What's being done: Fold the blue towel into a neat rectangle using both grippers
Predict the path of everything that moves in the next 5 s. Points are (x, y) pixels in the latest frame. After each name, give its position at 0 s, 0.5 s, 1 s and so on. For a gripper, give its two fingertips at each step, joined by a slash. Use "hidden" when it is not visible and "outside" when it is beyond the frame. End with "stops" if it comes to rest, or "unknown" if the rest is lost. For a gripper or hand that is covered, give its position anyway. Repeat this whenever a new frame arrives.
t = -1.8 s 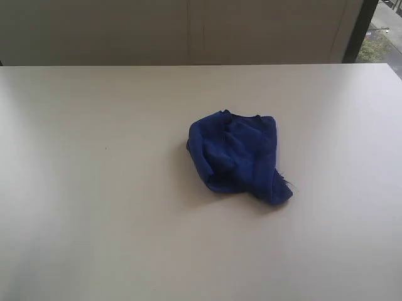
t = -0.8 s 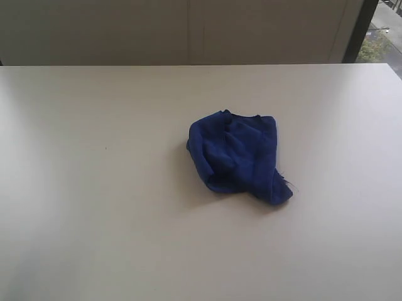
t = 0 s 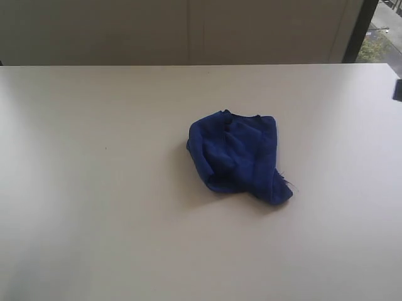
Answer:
robot's right gripper: outside (293, 102)/(293, 102) (263, 106)/(269, 106) (258, 117)/(268, 118) (256, 124)/(263, 125) (259, 105)/(260, 105) (258, 102)/(258, 102) (255, 109)/(256, 109) stops

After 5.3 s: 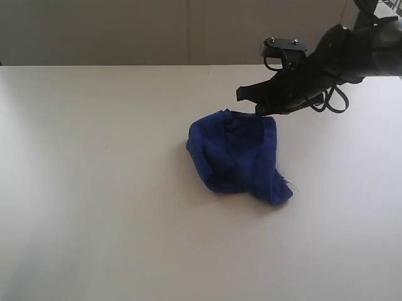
robot's left gripper: outside outside outside outside outside outside outside outside (0, 163)/(3, 163) (195, 132)/(196, 132) (228, 148)/(233, 150)
robot's right gripper: (258, 112)/(258, 112) (264, 80)/(264, 80) (282, 131)/(282, 131) (283, 132)/(283, 132) (283, 130)/(284, 130) (284, 120)/(284, 120) (282, 117)/(283, 117) (282, 117)/(282, 118) (281, 120)/(282, 120) stops

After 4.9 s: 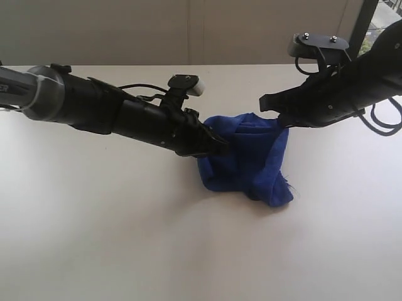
blue towel: (244, 157) (244, 158) (244, 158) (241, 145) (209, 134) (192, 144) (204, 175) (201, 234) (193, 223) (184, 203) (176, 183)
robot's left gripper: (226, 149)/(229, 149) (229, 154)/(245, 161) (226, 163)/(235, 167) (206, 101)/(208, 101) (119, 75)/(121, 76) (65, 52)/(68, 54) outside outside (35, 133)/(38, 135) (17, 127)/(20, 128) (24, 119)/(27, 120)
robot's right gripper: (281, 121)/(281, 121) (281, 123)/(281, 123) (281, 122)/(281, 122) (283, 115)/(283, 115) (304, 74)/(304, 74) (354, 48)/(355, 48) outside outside (340, 106)/(340, 106) (319, 97)/(320, 97) (317, 110)/(317, 110)

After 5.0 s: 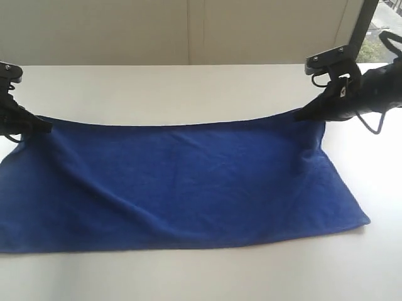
blue towel: (176, 183) (176, 183) (176, 183) (176, 183) (178, 183) (183, 182) (190, 182) (201, 182) (205, 182) stops
robot's left gripper: (23, 120)/(26, 120) (31, 125)/(34, 125) (12, 95)/(44, 102) (18, 143)/(20, 143) (21, 169)/(23, 169) (19, 177)/(21, 177) (15, 164)/(17, 164) (12, 154)/(15, 154) (49, 151)/(52, 151) (55, 188)/(57, 188) (47, 193)/(49, 193)
robot's right gripper: (318, 110)/(318, 110) (308, 114)/(308, 114) (306, 102)/(329, 95) (321, 147)/(321, 147) (322, 166)/(322, 166) (340, 170)/(340, 170) (349, 168)/(349, 168) (371, 170)/(371, 170) (377, 162)/(377, 162) (353, 165)/(353, 165) (353, 165)/(353, 165)

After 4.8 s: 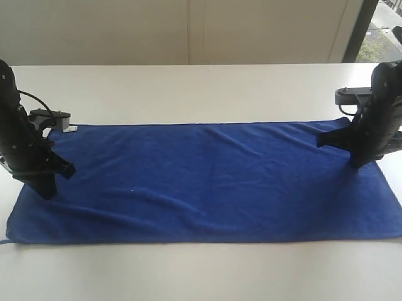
robot's left gripper: (48, 194)/(50, 195) (62, 169)/(64, 170) (42, 158)/(44, 159) (39, 167)/(41, 168) (11, 132)/(13, 132) outside outside outside outside stops
robot's right gripper: (353, 165)/(353, 165) (353, 153)/(353, 153) (360, 147)/(360, 147) (356, 164)/(356, 164) (379, 123)/(380, 123) (401, 115)/(401, 115) (387, 105)/(387, 105) outside (393, 116)/(393, 116) (383, 123)/(383, 123) (374, 143)/(374, 143)

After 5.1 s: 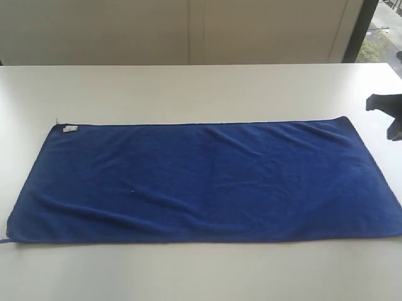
blue towel: (205, 182) (205, 182) (206, 182) (240, 180) (257, 176) (247, 168) (218, 174) (201, 179) stops
robot's right gripper: (386, 137)/(386, 137) (357, 162)/(382, 163) (367, 166)/(369, 166) (398, 145)/(399, 145) outside (391, 38)/(392, 38) (196, 67)/(197, 66) (130, 143)/(131, 143) (104, 163)/(113, 159) (156, 139)/(157, 138) (207, 145)/(215, 134)

